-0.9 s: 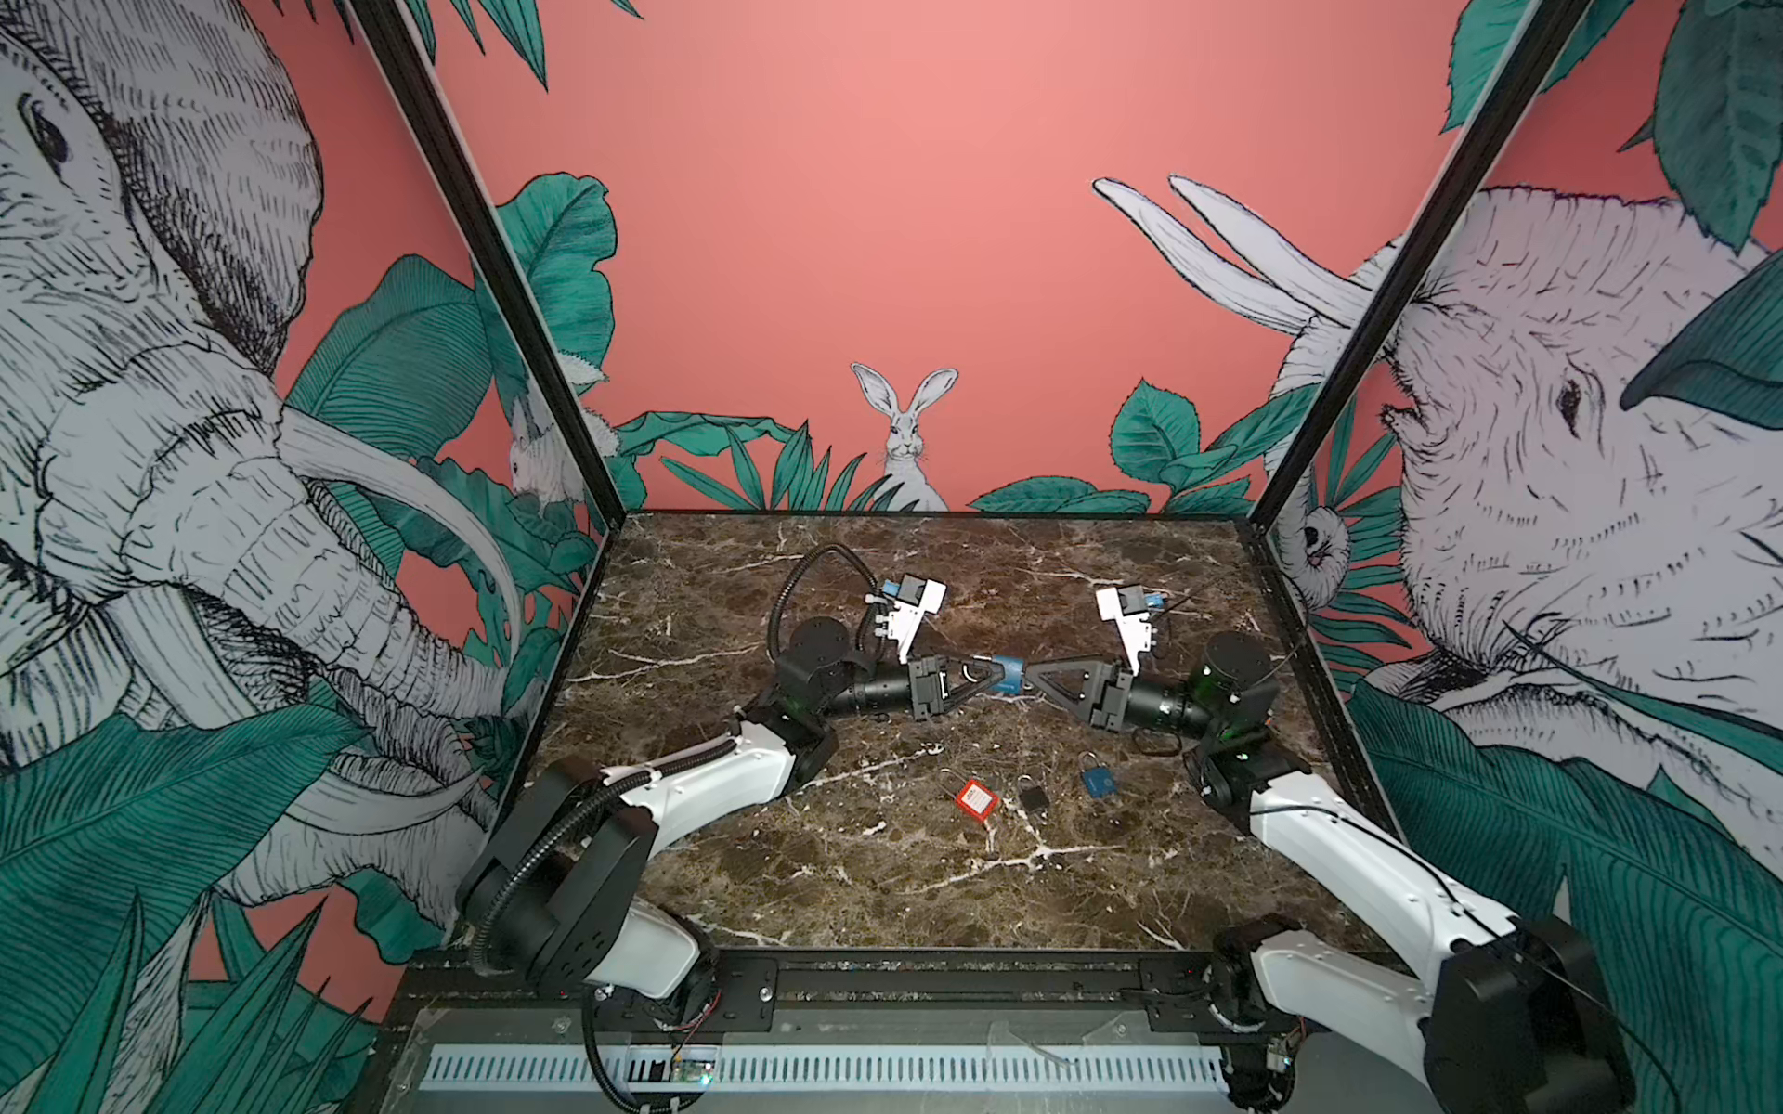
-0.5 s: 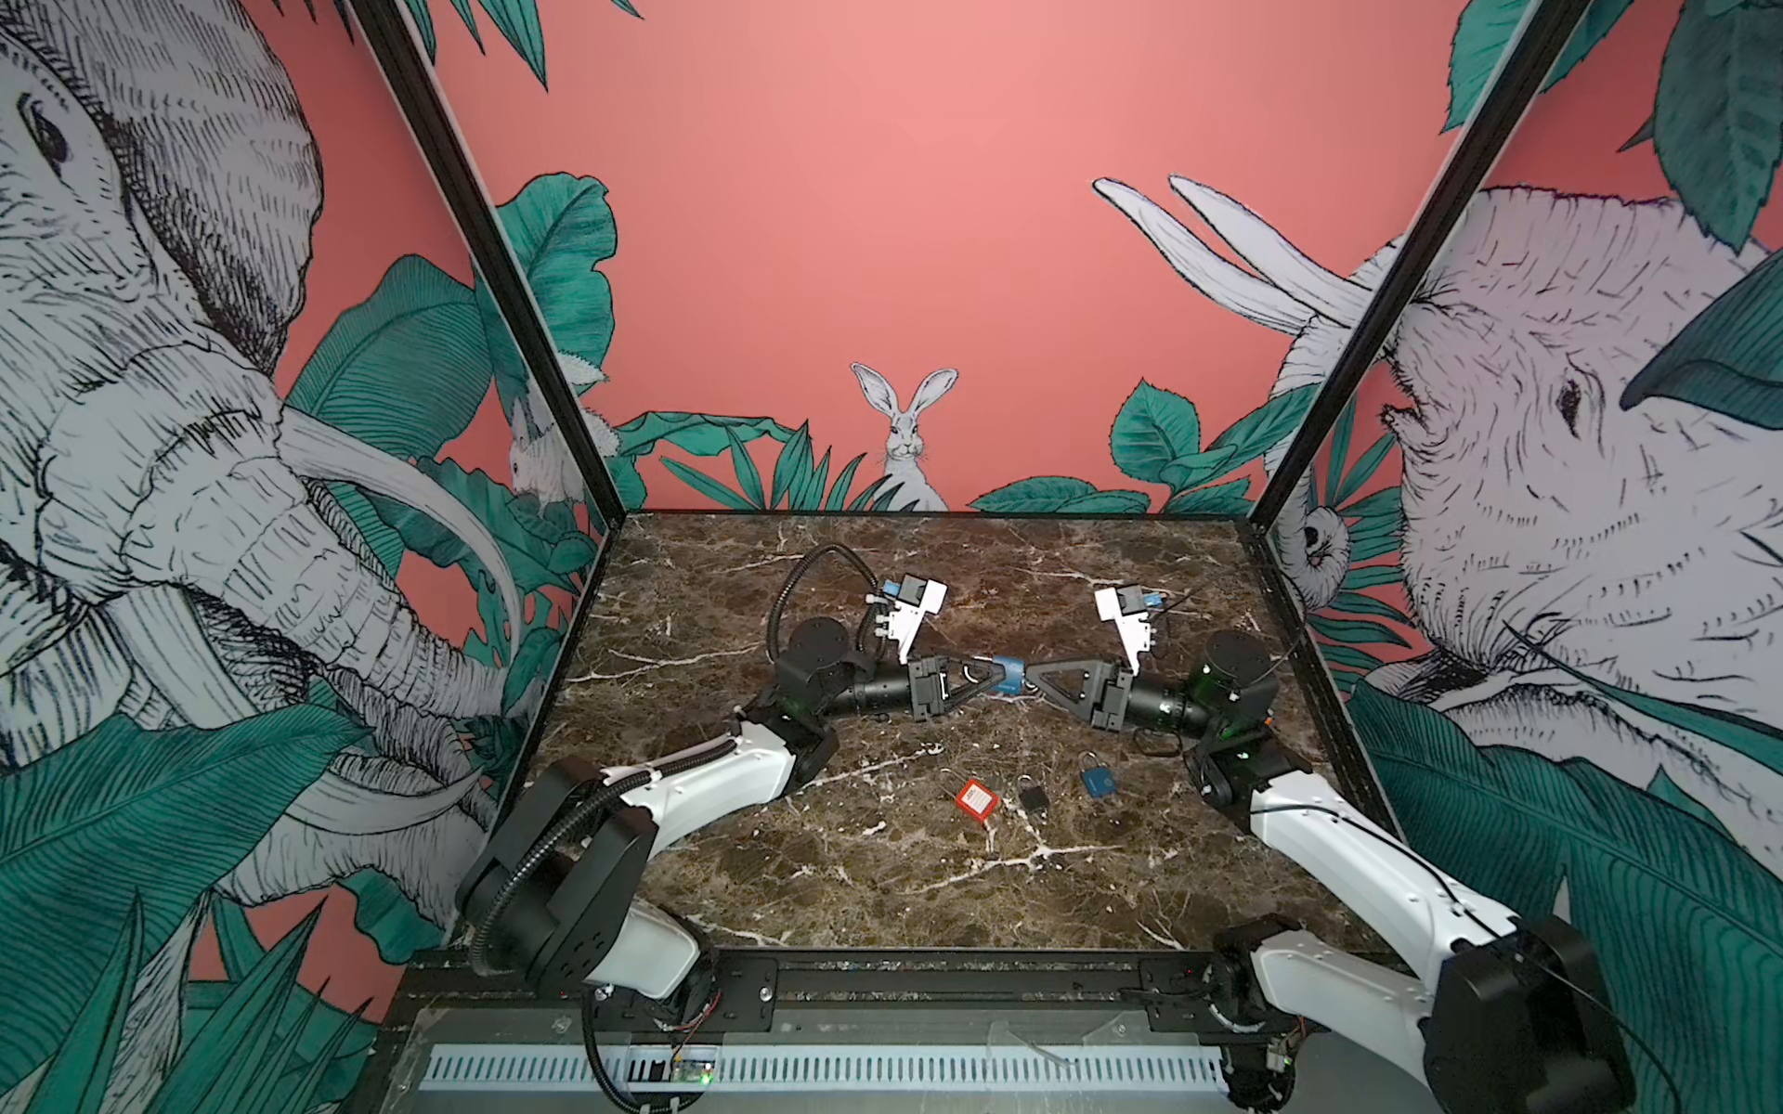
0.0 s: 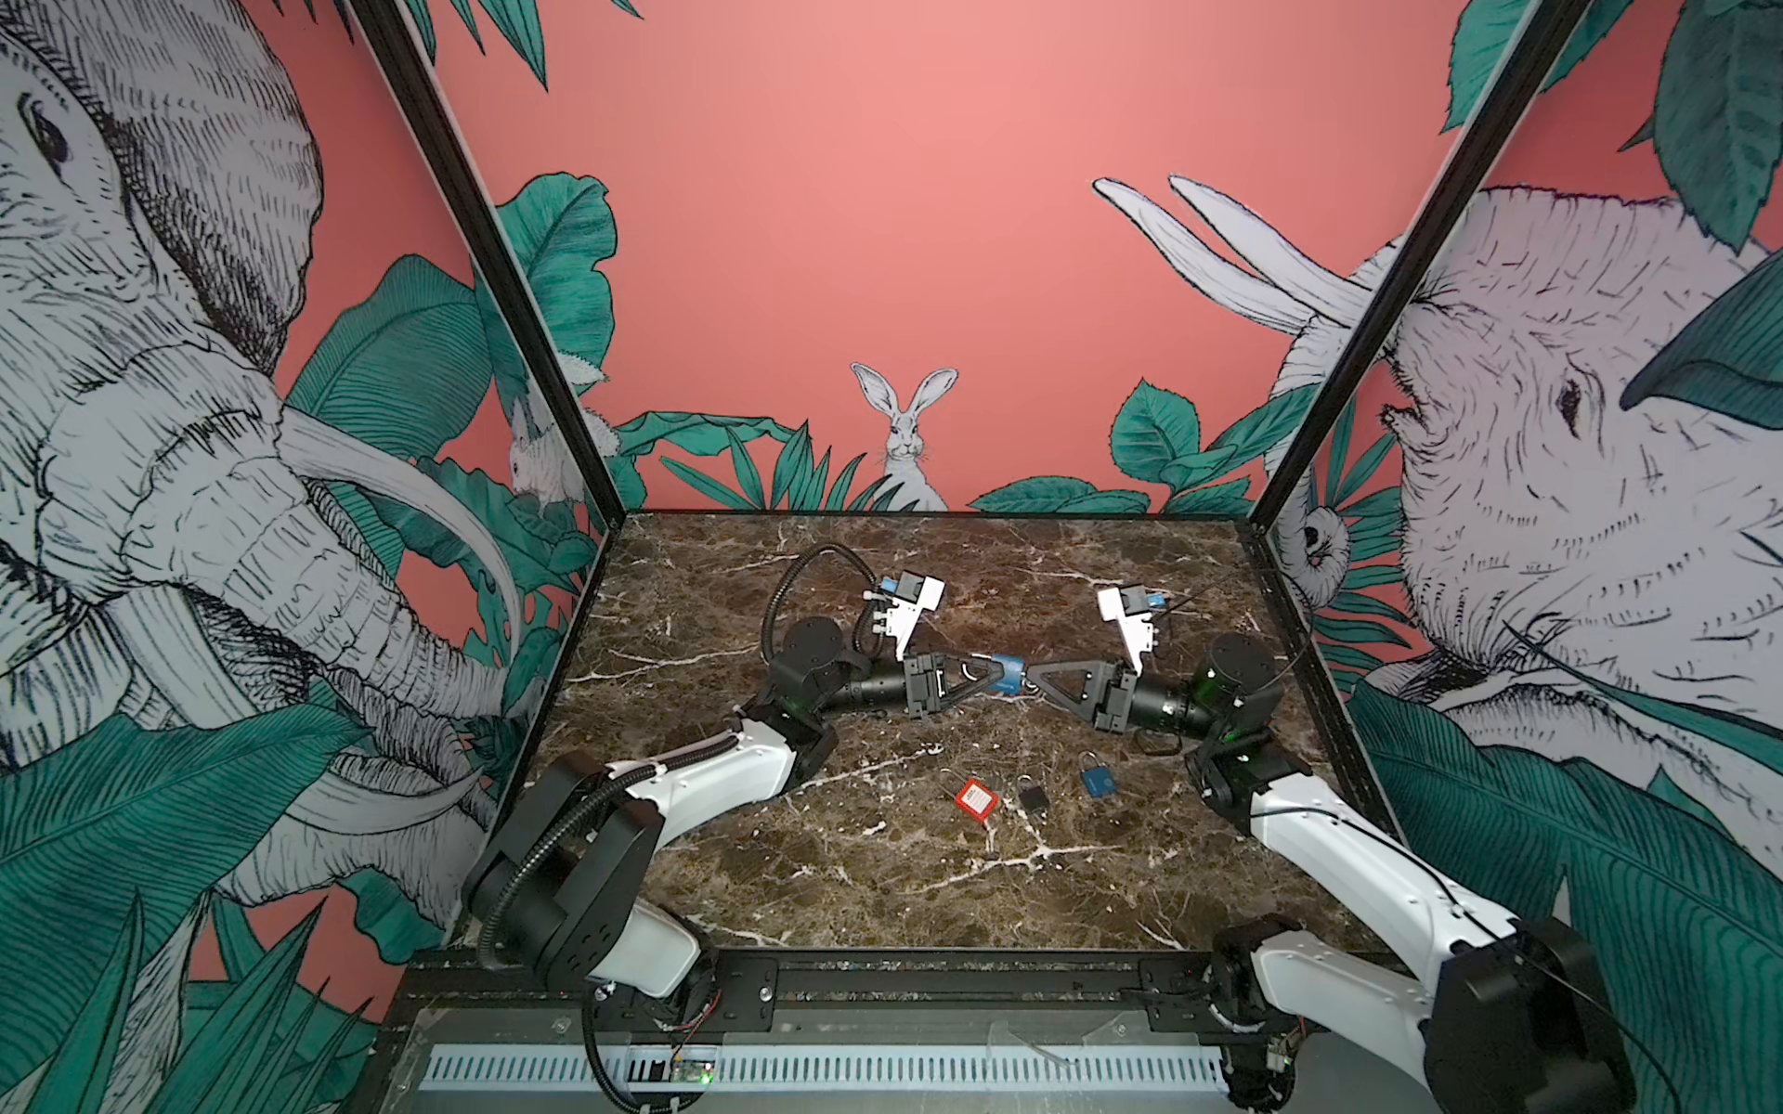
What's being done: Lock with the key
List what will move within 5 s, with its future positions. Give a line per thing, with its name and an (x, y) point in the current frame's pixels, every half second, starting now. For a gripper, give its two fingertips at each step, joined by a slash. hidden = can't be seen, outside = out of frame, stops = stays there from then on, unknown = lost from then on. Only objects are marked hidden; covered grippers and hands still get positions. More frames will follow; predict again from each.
blue padlock: (1003, 677) (975, 663) (922, 716) (903, 769) (904, 781) stops
small key: (1028, 677) (1042, 674) (1011, 699) (978, 730) (962, 738) (950, 746) (940, 749) (931, 754) stops
robot's left gripper: (996, 665)/(998, 666) (974, 660)/(977, 661) (922, 706)/(929, 710) (908, 764)/(913, 769) (908, 786)/(912, 790) (895, 756)/(920, 776) (869, 687)/(911, 724) (872, 644)/(921, 680) (848, 653)/(904, 678) (808, 670)/(870, 683) (678, 674)/(752, 667)
robot's right gripper: (1027, 678)/(1027, 678) (1045, 678)/(1045, 678) (1014, 701)/(1014, 701) (979, 731)/(980, 731) (968, 738)/(968, 738) (949, 753)/(949, 753) (941, 744)/(941, 744) (930, 753)/(938, 754) (942, 725)/(971, 718) (1035, 709)/(1098, 690) (1080, 730)/(1147, 715)

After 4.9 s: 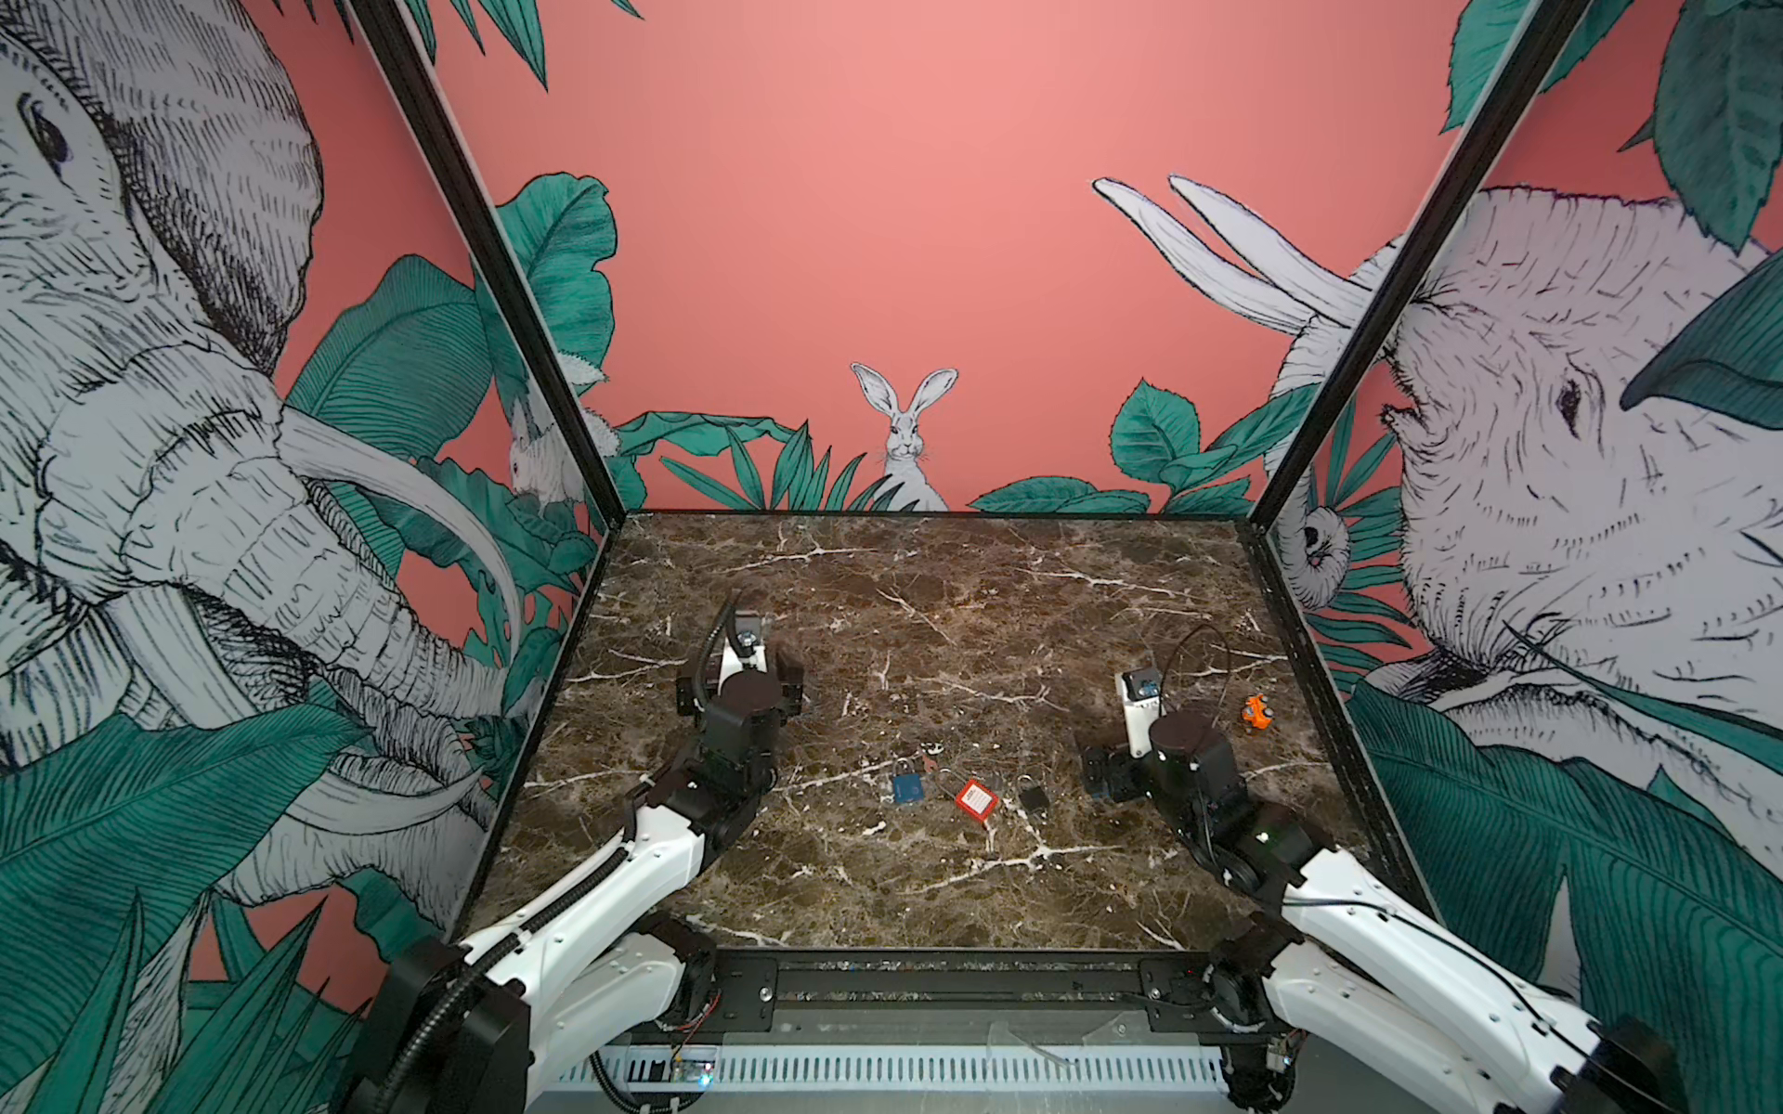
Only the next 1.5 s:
robot's left gripper: (701, 656)/(775, 653) (657, 696)/(725, 688) (670, 667)/(736, 664) (673, 666)/(739, 663)
robot's right gripper: (1076, 732)/(1143, 715) (1085, 722)/(1153, 705) (1140, 699)/(1215, 697) (1153, 673)/(1219, 677)

